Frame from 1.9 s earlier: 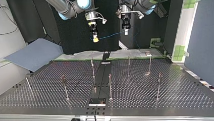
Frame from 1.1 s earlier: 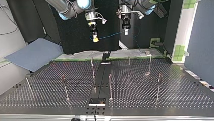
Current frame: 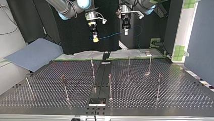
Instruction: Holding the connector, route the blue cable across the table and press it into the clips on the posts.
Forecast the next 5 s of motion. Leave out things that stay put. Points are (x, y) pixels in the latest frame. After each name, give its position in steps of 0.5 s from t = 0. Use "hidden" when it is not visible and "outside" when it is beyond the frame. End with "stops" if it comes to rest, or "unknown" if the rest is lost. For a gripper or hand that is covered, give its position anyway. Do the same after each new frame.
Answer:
robot's left gripper: (126, 34) (126, 34) (126, 34) (126, 34) (126, 34) (126, 34) (126, 34) (126, 34) (127, 34) (129, 30) (131, 29)
robot's right gripper: (96, 40) (96, 40) (96, 40) (96, 40) (96, 40) (96, 40) (96, 40) (99, 35) (99, 34) (99, 34) (99, 36)

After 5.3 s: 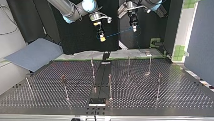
blue cable with connector: (128, 30) (131, 39) (134, 44) (138, 50) (144, 55) (147, 62) (150, 67) (152, 71) (154, 74) (154, 76) (154, 78)
robot's left gripper: (135, 31) (145, 37) (151, 44) (165, 51) (165, 58) (167, 64) (170, 70) (173, 75) (175, 79) (177, 84) (174, 87)
robot's right gripper: (103, 39) (107, 46) (110, 48) (115, 55) (121, 60) (125, 67) (127, 72) (132, 74) (133, 77) (131, 79) (128, 83)

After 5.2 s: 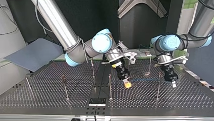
blue cable with connector: (154, 79) (154, 79) (154, 78) (154, 76) (154, 76) (154, 76) (154, 76) (154, 77) (154, 77) (152, 72) (150, 67)
robot's left gripper: (175, 87) (175, 82) (172, 80) (169, 71) (168, 66) (162, 65) (152, 70) (150, 76) (149, 80) (149, 79) (147, 73)
robot's right gripper: (128, 83) (129, 81) (125, 81) (125, 80) (124, 80) (124, 80) (123, 80) (123, 80) (123, 80) (123, 80) (123, 76)

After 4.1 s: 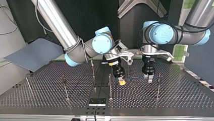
blue cable with connector: (154, 77) (151, 71) (149, 66) (147, 60) (147, 57) (147, 57) (145, 58) (144, 60) (142, 60) (141, 60) (141, 59)
robot's left gripper: (149, 80) (149, 79) (147, 72) (144, 60) (142, 58) (140, 57) (138, 61) (138, 66) (139, 70) (139, 70) (140, 67)
robot's right gripper: (123, 80) (123, 80) (122, 74) (119, 64) (117, 56) (116, 56) (114, 59) (112, 62) (108, 64) (106, 65) (105, 65)

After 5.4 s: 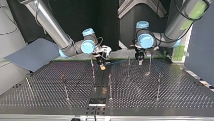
blue cable with connector: (140, 58) (141, 57) (141, 57) (141, 56) (141, 56) (141, 56) (141, 56) (141, 56) (140, 57) (137, 60) (134, 64)
robot's left gripper: (139, 62) (137, 56) (128, 55) (117, 55) (119, 64) (119, 65) (120, 65) (121, 64) (121, 68) (122, 70) (124, 73)
robot's right gripper: (104, 66) (103, 66) (102, 66) (102, 66) (102, 66) (101, 66) (101, 66) (101, 66) (99, 69) (95, 71) (90, 74)

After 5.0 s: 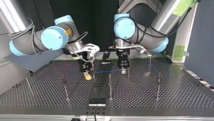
blue cable with connector: (134, 64) (134, 68) (134, 72) (133, 76) (132, 76) (131, 73) (131, 69) (130, 65) (130, 63) stops
robot's left gripper: (124, 73) (122, 78) (122, 85) (124, 90) (125, 90) (123, 84) (121, 78) (118, 71) (112, 69) (99, 68) (98, 75)
robot's right gripper: (90, 74) (90, 74) (88, 76) (84, 82) (80, 85) (80, 85) (80, 85) (78, 86) (76, 86) stops

